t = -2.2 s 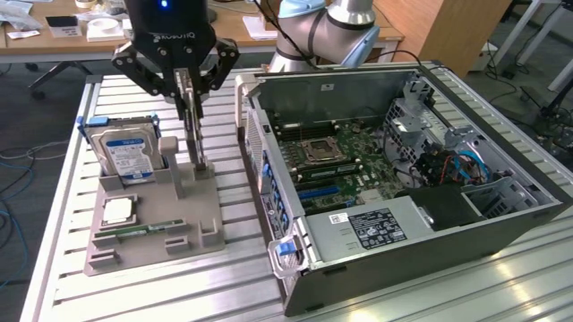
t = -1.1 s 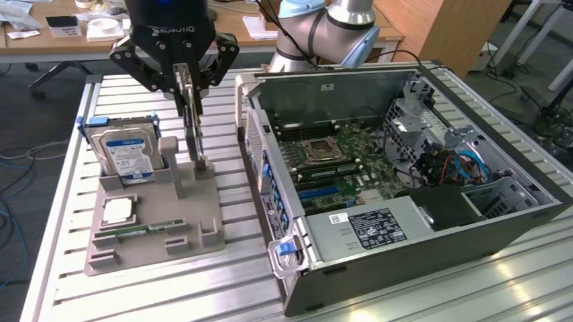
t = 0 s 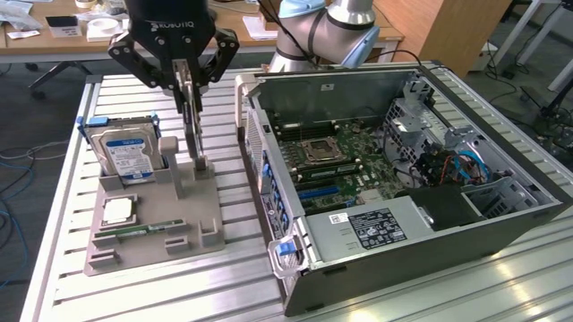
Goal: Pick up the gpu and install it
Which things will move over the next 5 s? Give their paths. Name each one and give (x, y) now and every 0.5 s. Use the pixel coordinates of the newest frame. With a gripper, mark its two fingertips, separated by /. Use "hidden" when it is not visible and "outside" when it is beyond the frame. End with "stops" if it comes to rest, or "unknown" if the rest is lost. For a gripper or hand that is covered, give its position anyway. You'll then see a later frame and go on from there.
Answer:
graphics card with black cooler: (191, 112) (190, 110) (190, 109) (189, 107) (189, 106) (189, 106) (192, 106) (205, 105) (217, 104) (230, 103) (244, 102)
black two-finger gripper: (181, 113)/(199, 111) (181, 112)/(199, 110) (180, 111)/(198, 109) (180, 110)/(198, 108) (180, 109)/(198, 107) (180, 109)/(198, 107) (184, 109)/(201, 107) (195, 108)/(213, 106) (207, 107)/(225, 105) (220, 106)/(237, 104) (234, 104)/(250, 103)

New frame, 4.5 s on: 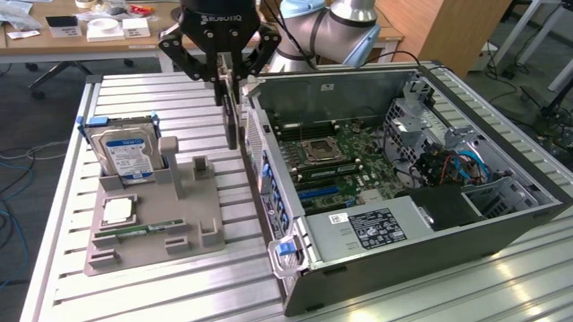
graphics card with black cooler: (230, 103) (244, 102) (257, 102) (270, 101) (284, 100) (296, 99) (308, 98) (320, 96) (332, 95) (345, 94) (354, 92)
black two-finger gripper: (220, 106)/(237, 104) (234, 104)/(250, 103) (247, 103)/(264, 102) (261, 102)/(277, 100) (274, 101)/(290, 99) (286, 100)/(302, 98) (298, 99)/(314, 97) (310, 98)/(326, 96) (323, 97)/(338, 95) (337, 96)/(352, 94) (348, 95)/(363, 93)

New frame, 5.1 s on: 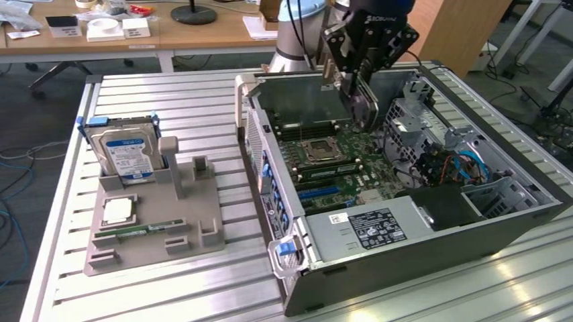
graphics card with black cooler: (356, 92) (367, 90) (375, 89) (383, 88) (383, 88) (388, 87) (397, 86) (406, 85) (415, 83) (420, 82) (422, 82)
black two-finger gripper: (351, 95)/(365, 93) (362, 94)/(376, 92) (372, 93)/(385, 91) (380, 92)/(393, 90) (380, 92)/(393, 90) (385, 92)/(398, 90) (393, 91)/(406, 89) (402, 91)/(415, 89) (411, 90)/(424, 88) (417, 89)/(430, 88) (418, 89)/(431, 87)

